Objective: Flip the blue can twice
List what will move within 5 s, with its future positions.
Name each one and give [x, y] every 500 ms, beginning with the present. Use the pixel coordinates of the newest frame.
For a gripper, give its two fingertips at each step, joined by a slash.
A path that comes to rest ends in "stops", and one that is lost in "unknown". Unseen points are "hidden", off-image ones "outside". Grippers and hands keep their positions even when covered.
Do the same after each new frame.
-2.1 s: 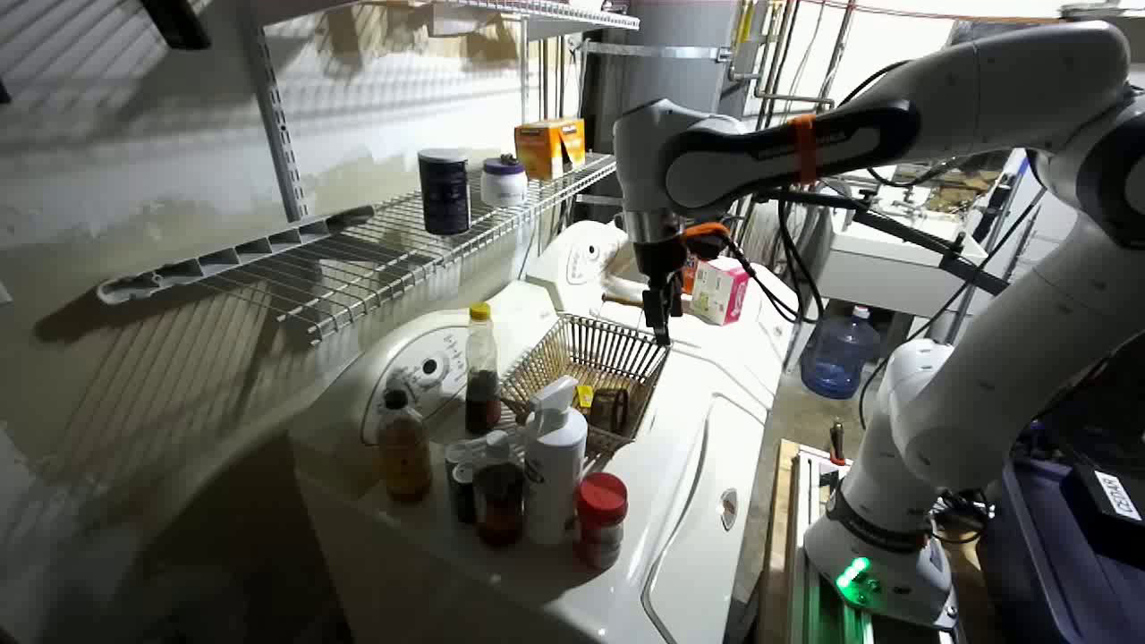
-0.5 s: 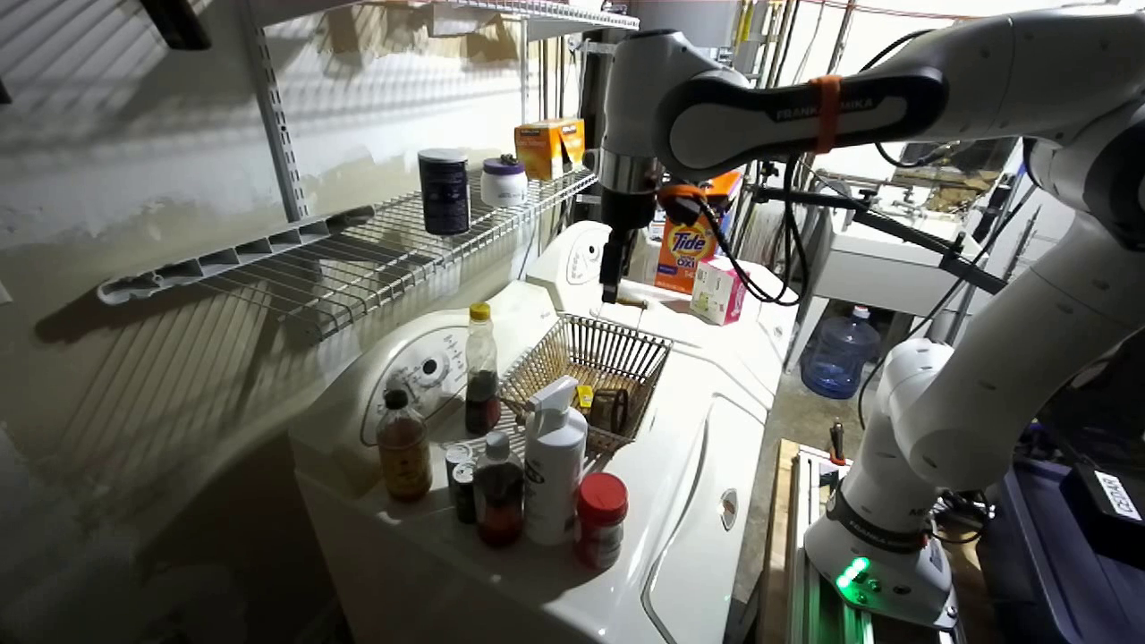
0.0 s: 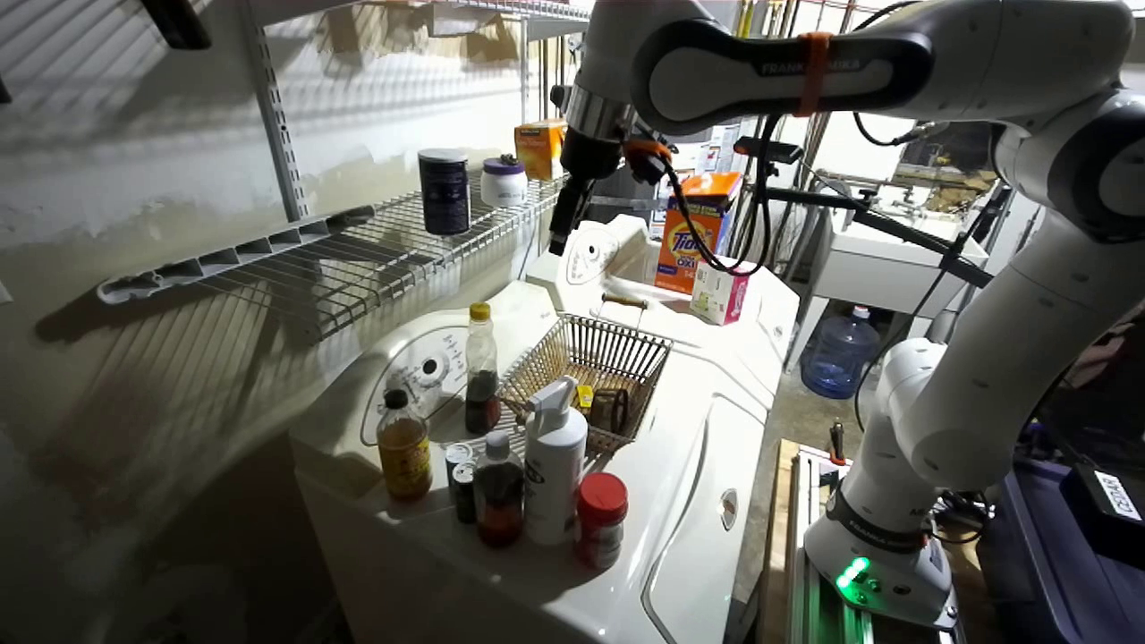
gripper: [572, 228]/[557, 252] [566, 226]/[550, 250] [545, 199]/[527, 222] [522, 177]/[504, 201] [494, 167]/[474, 189] [478, 159]/[455, 180] [474, 159]/[449, 177] [469, 166]/[441, 181] [460, 172]/[433, 186] [455, 168]/[431, 187] [447, 159]/[430, 191]

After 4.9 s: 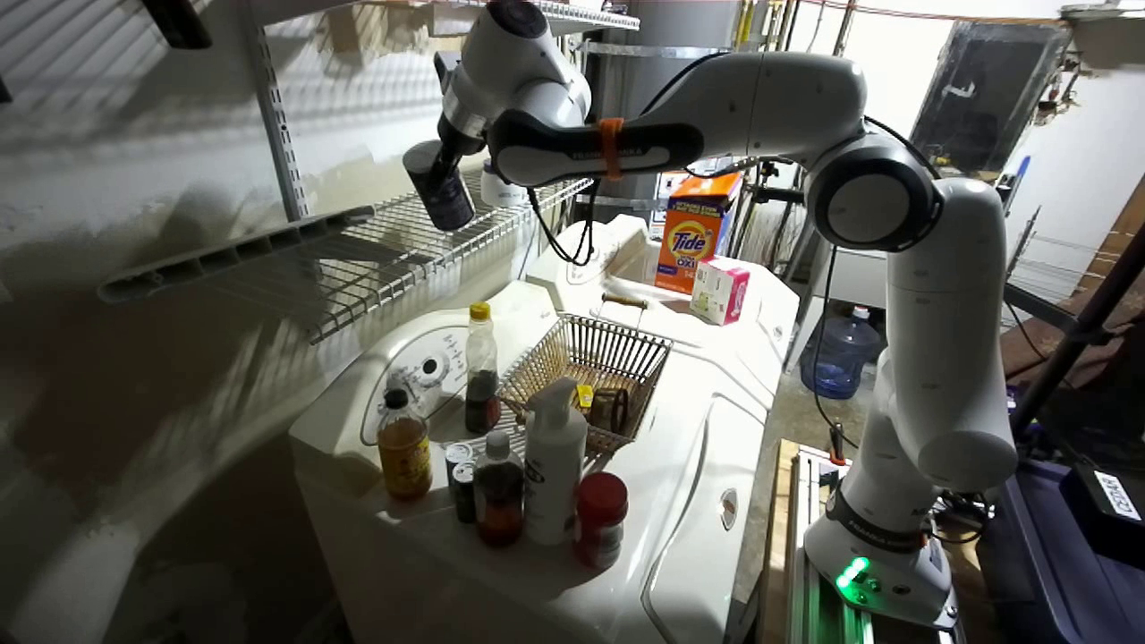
dark blue can: [438, 186] [431, 185] [428, 193] [426, 195] [425, 202] [422, 213] stops
gripper: [448, 160]/[431, 191] [434, 157]/[426, 198] [424, 167]/[426, 210] [421, 166]/[429, 214] [420, 177]/[428, 224] [426, 188]/[431, 232] [433, 160]/[432, 205] [466, 150]/[453, 185] [484, 151]/[467, 181] [478, 162]/[448, 183] [479, 171]/[436, 177]

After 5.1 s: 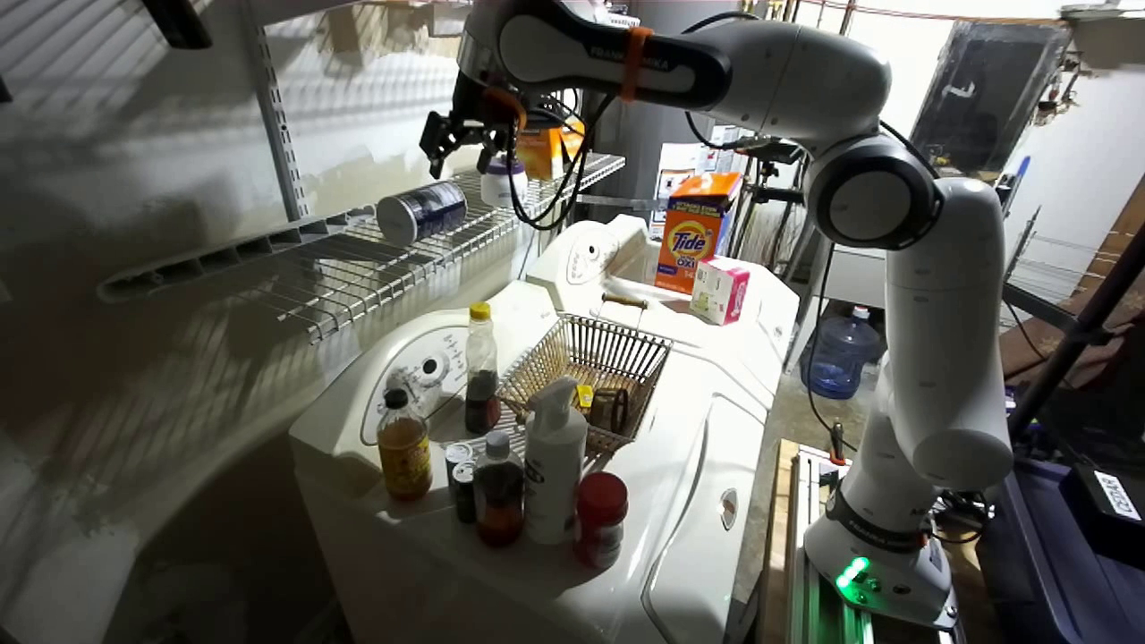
dark blue can: [422, 213] [422, 213] [422, 213] [422, 213] [422, 213] [420, 213] [417, 211] [419, 211] [419, 207] [410, 199] [404, 183]
gripper: [481, 171]/[437, 175] [484, 184]/[436, 176] [482, 189]/[433, 179] [462, 188]/[414, 168] [467, 200]/[421, 177] [465, 210]/[422, 186] [456, 214]/[417, 186] [456, 220]/[420, 193] [456, 211]/[419, 186] [440, 190]/[397, 168] [422, 167]/[378, 153]

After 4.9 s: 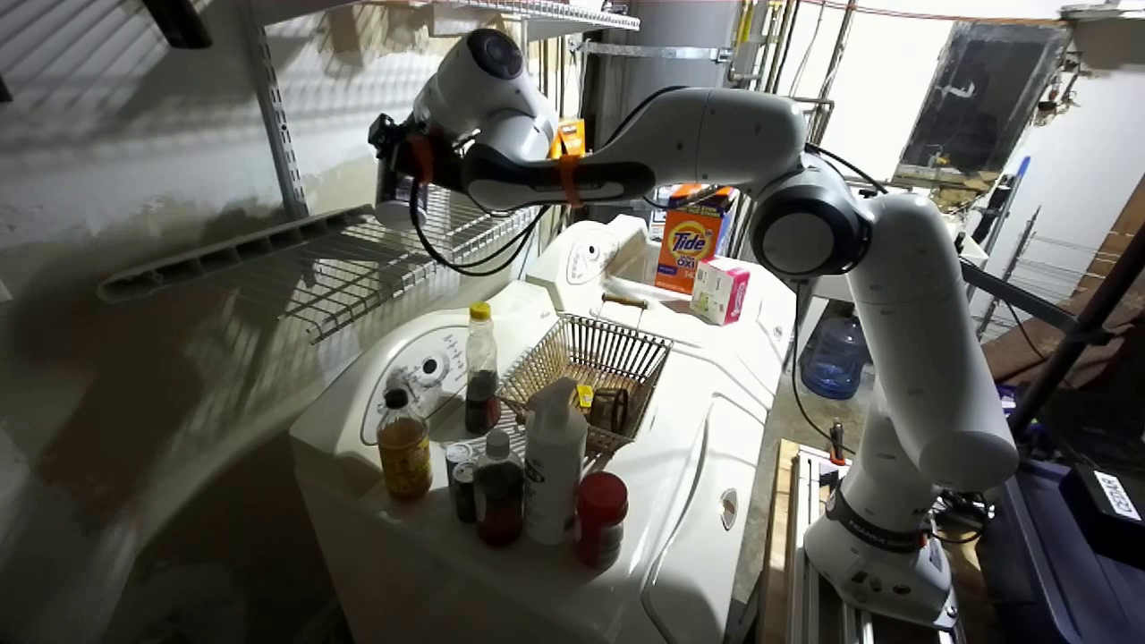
dark blue can: [404, 184] [405, 175] [413, 173] [420, 160] [422, 164] [422, 177] [422, 182] [424, 186] stops
gripper: [425, 169]/[380, 153] [417, 156]/[375, 151] [424, 155]/[384, 152] [434, 139]/[397, 135] [437, 153]/[399, 150] [436, 158]/[398, 157] [430, 157]/[395, 161] [430, 163]/[394, 172] [442, 193]/[409, 206] [446, 165]/[411, 179] [458, 153]/[420, 168]

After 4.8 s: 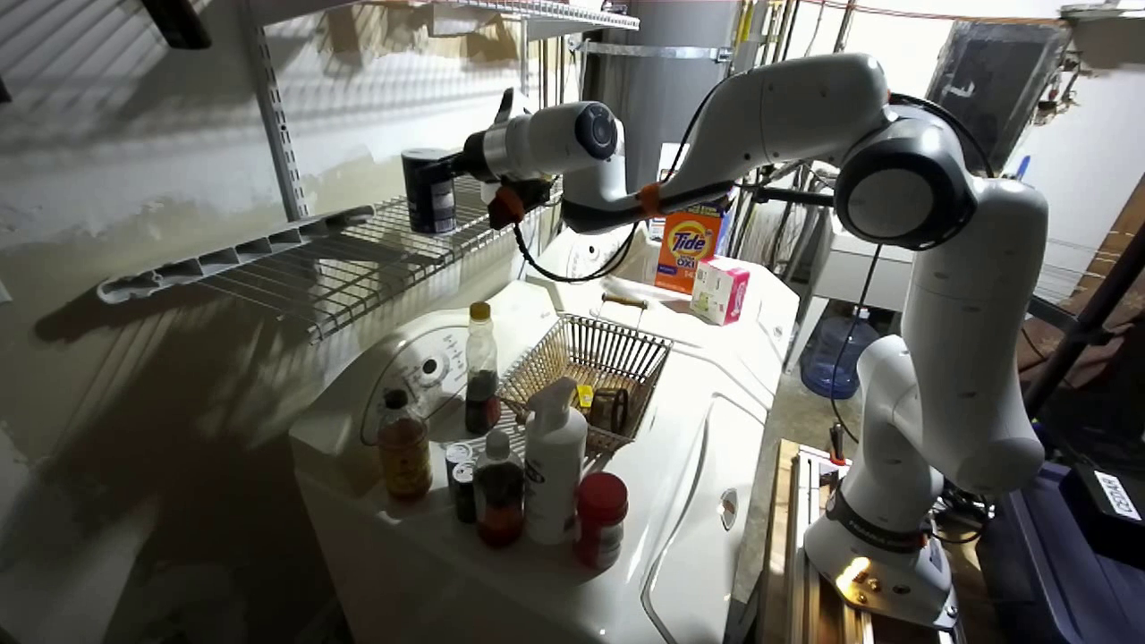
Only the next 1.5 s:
gripper: [453, 161]/[416, 176] [463, 141]/[423, 156] [490, 136]/[448, 148] [486, 154]/[447, 165]

